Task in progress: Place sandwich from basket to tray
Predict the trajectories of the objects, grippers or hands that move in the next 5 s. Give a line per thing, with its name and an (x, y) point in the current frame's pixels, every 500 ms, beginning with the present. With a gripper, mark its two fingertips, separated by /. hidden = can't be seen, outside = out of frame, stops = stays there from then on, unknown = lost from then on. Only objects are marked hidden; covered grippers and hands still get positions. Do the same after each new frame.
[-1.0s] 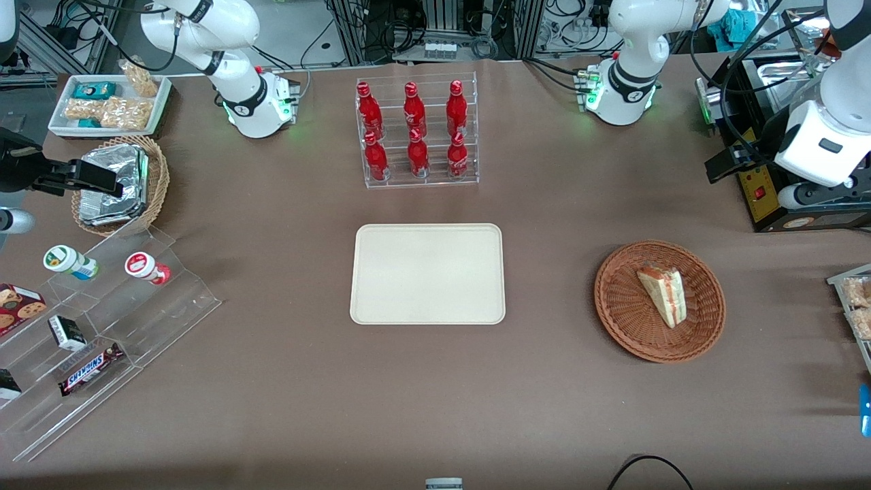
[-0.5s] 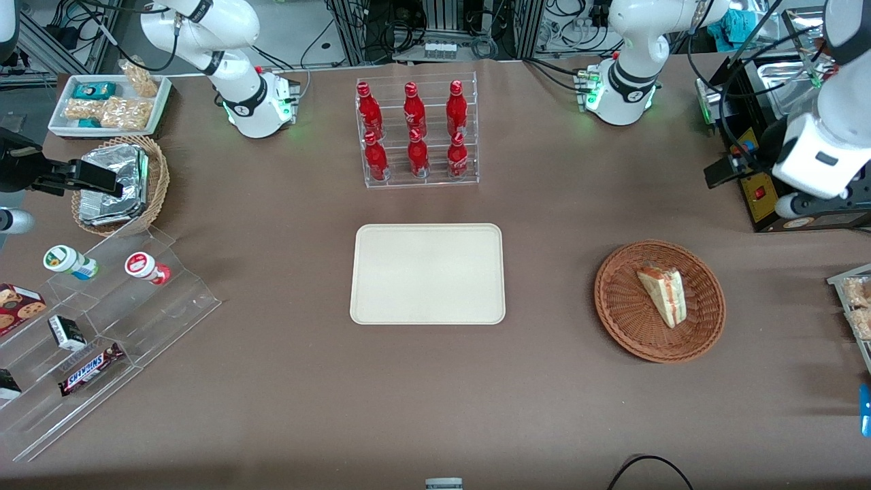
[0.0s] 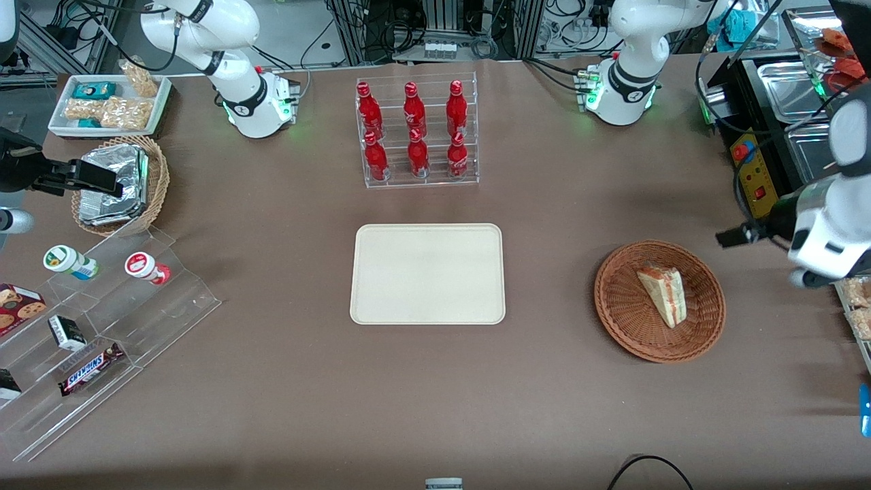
triangular sandwich: (664, 294) (664, 294) (664, 294) (664, 294) (664, 294) (664, 295) (666, 299) (652, 295) (579, 275) (504, 278) (458, 277)
gripper: (720, 238)/(764, 221) (686, 275)/(722, 260) (666, 289)/(700, 273) (652, 289)/(684, 273) (652, 292)/(683, 276) (649, 292)/(675, 280) (658, 289)/(666, 285) (668, 285)/(674, 283) (576, 258)/(585, 257) (498, 258)/(509, 257) (447, 259)/(458, 258)

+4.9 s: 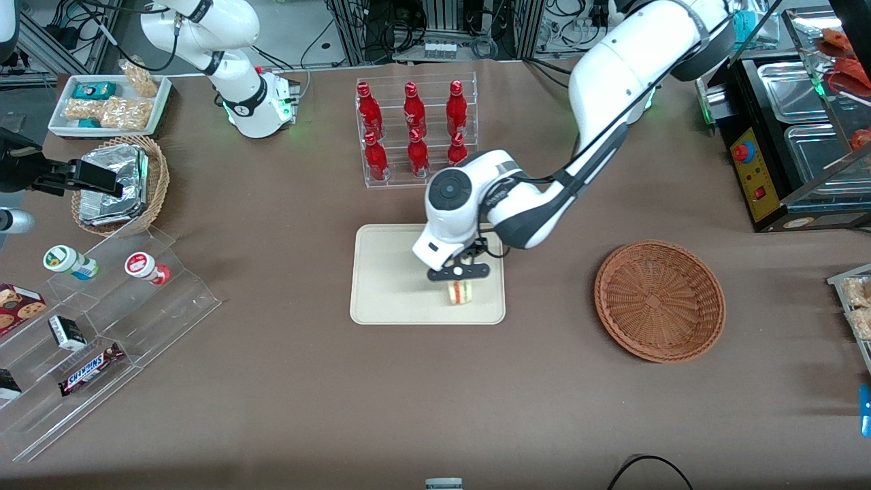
triangular sandwich: (460, 278) (444, 275) (435, 274) stops
gripper: (453, 261)/(463, 260) (428, 256)/(444, 255) (424, 266)/(460, 263) (486, 302)/(525, 290) (584, 300)/(626, 282) (669, 276)/(715, 260) (707, 213)/(759, 201) (710, 206)/(763, 194) (721, 194)/(770, 179) stops

